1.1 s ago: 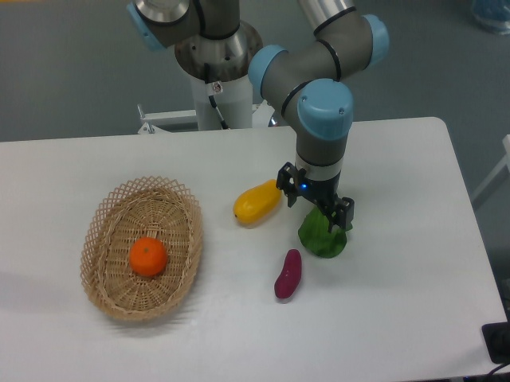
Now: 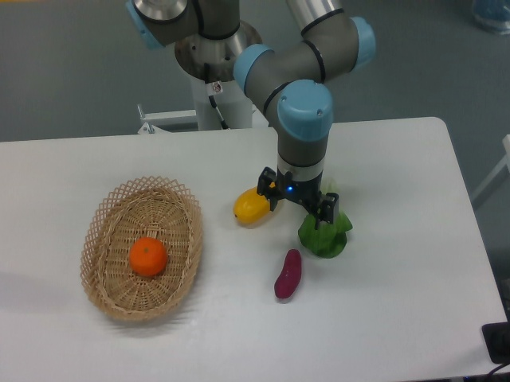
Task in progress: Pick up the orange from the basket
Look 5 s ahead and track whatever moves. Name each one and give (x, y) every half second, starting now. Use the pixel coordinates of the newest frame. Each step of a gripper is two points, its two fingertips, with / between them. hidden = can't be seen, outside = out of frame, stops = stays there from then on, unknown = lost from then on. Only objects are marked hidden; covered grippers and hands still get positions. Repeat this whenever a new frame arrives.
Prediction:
orange: (148, 257) (148, 257) (148, 257) (148, 257) (148, 257) (148, 257) (148, 257) (164, 257) (209, 253) (273, 242) (317, 232)
gripper: (318, 225)/(277, 208) (271, 237)/(232, 218) (215, 245)/(178, 222) (176, 261)/(141, 239) (162, 266)/(128, 244) (166, 266)/(133, 243) (159, 263)/(138, 249) (161, 261)/(140, 247) (221, 259)/(197, 247) (285, 249)/(260, 237) (336, 232)/(310, 219)

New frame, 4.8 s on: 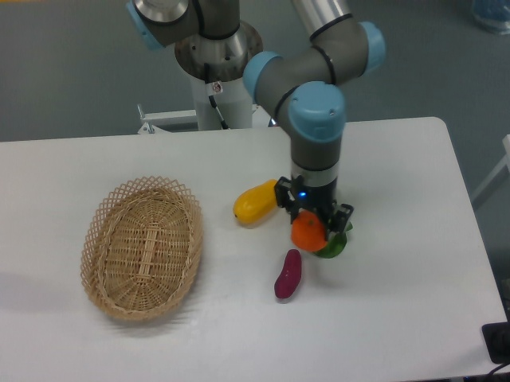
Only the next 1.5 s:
orange: (309, 232) (333, 232) (349, 229) (352, 226)
gripper: (325, 235)/(299, 223) (350, 233)/(324, 220) (363, 237)/(337, 224) (369, 229)/(342, 216)

